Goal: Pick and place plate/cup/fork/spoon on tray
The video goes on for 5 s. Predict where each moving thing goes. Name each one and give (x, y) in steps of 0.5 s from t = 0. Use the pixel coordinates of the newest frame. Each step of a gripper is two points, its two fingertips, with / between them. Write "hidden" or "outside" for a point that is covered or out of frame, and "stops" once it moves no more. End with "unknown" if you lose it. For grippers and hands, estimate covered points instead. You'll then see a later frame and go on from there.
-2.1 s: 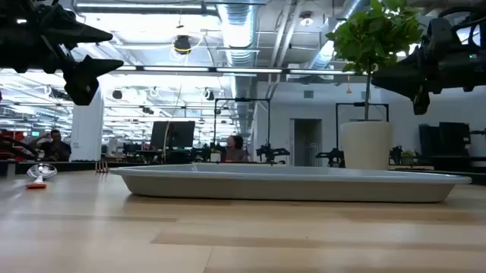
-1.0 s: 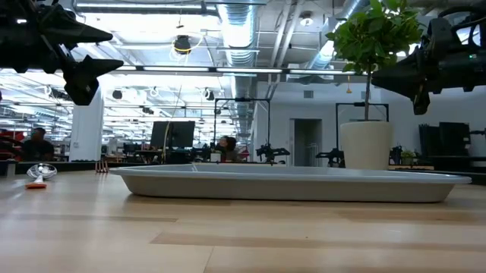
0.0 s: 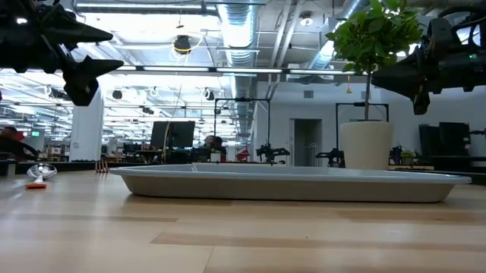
robot's left gripper: (122, 65)/(113, 41) (128, 74)/(127, 52) (124, 85)/(128, 66) (128, 46)/(125, 22) outside outside outside outside outside outside outside
robot's right gripper: (372, 80)/(372, 86) (372, 78)/(372, 85) (372, 67)/(372, 76) (376, 33)/(374, 44) (353, 15)/(353, 32) (337, 39)/(340, 57) (332, 51)/(335, 68) (330, 54)/(335, 71) stops

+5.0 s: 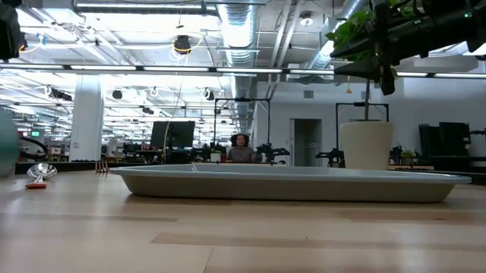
teal plastic cup: (4, 144) (18, 149) (32, 155) (38, 157) (54, 158) (74, 153) (70, 108) (61, 53) (165, 49) (196, 55) hidden
robot's left gripper: outside outside (6, 148)/outside (14, 100)/outside (1, 142)/outside (4, 115)/(2, 108) outside (33, 11)/(33, 11) (137, 42)/(137, 42) (166, 57)/(166, 57) (202, 30)/(202, 30)
robot's right gripper: (330, 56)/(334, 72) (330, 56)/(334, 72) (330, 56)/(334, 73) (330, 56)/(335, 73) (331, 59)/(335, 75) (331, 59)/(335, 75) (331, 59)/(335, 75) (331, 52)/(333, 71) (282, 24)/(283, 39) (256, 7)/(256, 20) outside

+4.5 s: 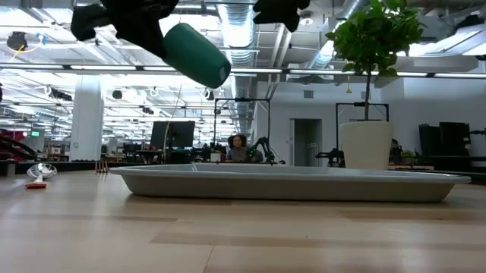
teal plastic cup: (196, 55) hidden hidden hidden hidden hidden hidden hidden hidden (312, 58) (312, 93)
robot's left gripper: (166, 57)/(166, 57) (202, 30)/(202, 30) outside outside outside outside outside outside outside (255, 39)/(254, 20) (226, 82)/(232, 65)
robot's right gripper: (256, 7)/(256, 20) outside outside outside outside outside outside outside outside (324, 30)/(324, 30) (320, 107)/(320, 107)

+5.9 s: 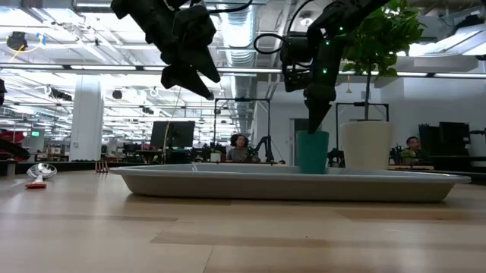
robot's left gripper: (210, 96)/(218, 83) (210, 96)/(218, 83) (211, 96)/(219, 82) (208, 90)/(216, 74) (190, 51)/(194, 30) (184, 45)/(186, 20) (184, 46)/(186, 22) (185, 47)/(186, 24) (185, 49)/(187, 27) (185, 50)/(187, 29) (180, 55)/(182, 36)
robot's right gripper: (311, 132)/(311, 132) (314, 134)/(314, 133) (312, 132)/(313, 131) (322, 81)/(324, 85) (428, 69)/(424, 84) outside/(471, 111) outside/(468, 136) outside/(462, 135) outside outside outside

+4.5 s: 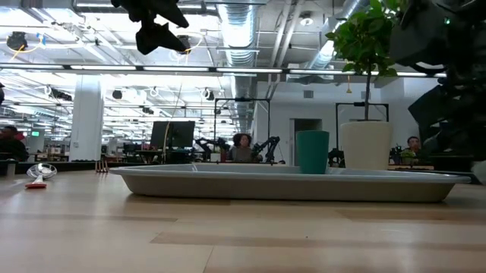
pale green plate: (482, 172) hidden hidden (362, 69) (287, 126) (260, 128) (241, 141) (243, 149) (244, 156) (243, 164) (242, 165)
robot's left gripper: (185, 50)/(187, 29) (180, 55)/(182, 36) (179, 56)/(182, 36) (158, 75)/(162, 62) (155, 77)/(159, 67) stops
robot's right gripper: outside outside outside (378, 113)/(378, 114) (350, 127)/(351, 127) (328, 128)/(329, 129) (301, 153)/(302, 154) (302, 154)/(304, 155) (292, 163)/(293, 163) (298, 165)/(299, 166) (295, 164)/(298, 166)

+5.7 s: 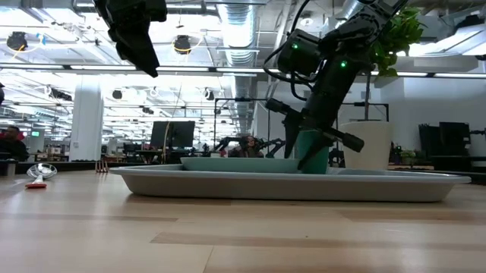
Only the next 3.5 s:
robot's left gripper: (156, 77)/(157, 68) (156, 77)/(157, 68) (144, 83)/(143, 76) (104, 118)/(108, 118) (95, 136)/(103, 142) (89, 150)/(95, 159) (86, 158)/(89, 169) (97, 165)/(97, 165)
robot's right gripper: (286, 159)/(300, 167) (281, 156)/(303, 168) (292, 136)/(314, 148) (315, 121)/(340, 134) (351, 132)/(375, 141) stops

